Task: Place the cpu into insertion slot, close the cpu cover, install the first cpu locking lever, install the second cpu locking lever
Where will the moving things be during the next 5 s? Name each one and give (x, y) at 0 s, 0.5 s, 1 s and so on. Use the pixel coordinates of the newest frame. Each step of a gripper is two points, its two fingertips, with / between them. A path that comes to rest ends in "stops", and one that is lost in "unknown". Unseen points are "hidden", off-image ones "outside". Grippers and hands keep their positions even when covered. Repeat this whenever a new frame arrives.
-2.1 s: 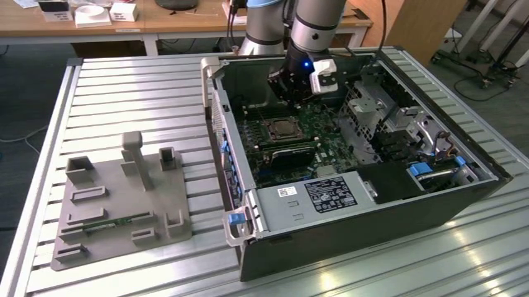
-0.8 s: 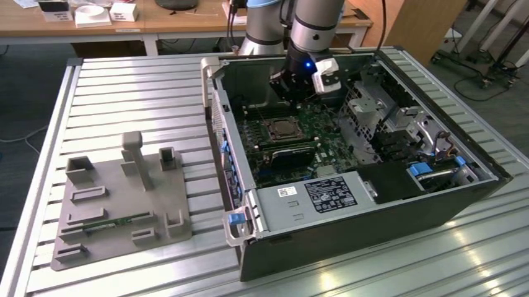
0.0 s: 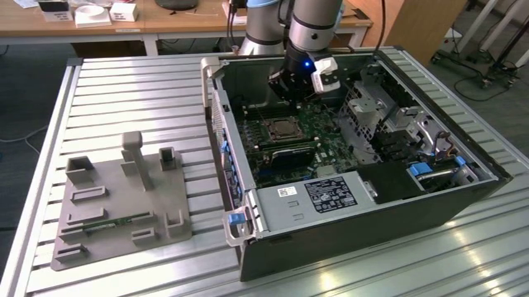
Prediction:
gripper: (291, 111)/(291, 111) (286, 111)/(286, 111) (286, 111)/(286, 111) (285, 111)/(285, 111) (285, 111)/(285, 111) (285, 111)/(285, 111) (285, 111)/(285, 111) (284, 111)/(284, 111) (284, 111)/(284, 111) (280, 111)/(279, 111) (275, 112)/(275, 112)

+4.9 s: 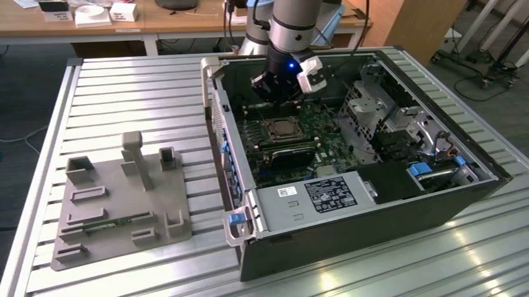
gripper: (275, 112)/(275, 112) (274, 112)/(274, 112) (270, 113)/(270, 113) (264, 113)/(264, 113) (260, 114)/(260, 114) (258, 113)/(258, 113) (257, 111)/(256, 111) (254, 109)/(254, 109) (253, 107)/(252, 107) (250, 106)/(250, 106) (249, 104)/(249, 104)

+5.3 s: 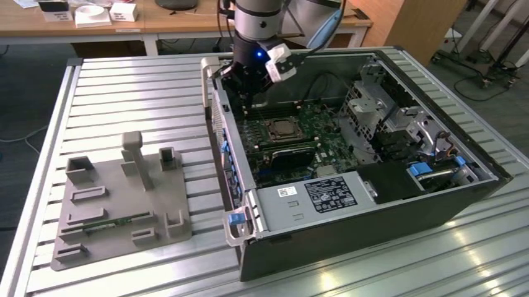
metal CPU locking lever: (259, 112) (259, 112) (259, 112) (259, 112) (260, 111) (262, 110) (264, 110) (266, 109) (269, 109) (275, 110) (278, 111)
gripper: (249, 104)/(248, 104) (248, 104)/(248, 104) (249, 104)/(249, 104) (251, 103)/(251, 103) (254, 102)/(254, 102) (258, 102)/(257, 102) (260, 101)/(260, 101) (263, 101)/(263, 101) (265, 100)/(265, 100) stops

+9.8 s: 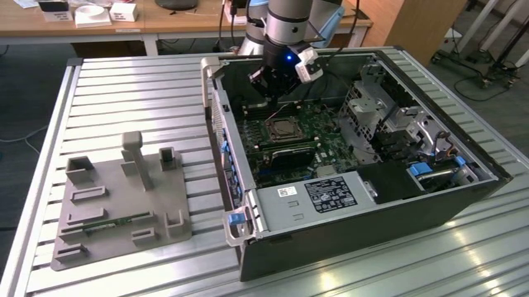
gripper: (272, 107)/(272, 107) (273, 107)/(273, 107) (274, 107)/(274, 107) (276, 108)/(276, 108) (276, 109)/(276, 109) (276, 110)/(276, 110) (276, 111)/(276, 111) (276, 112)/(276, 112) (278, 113)/(278, 113) stops

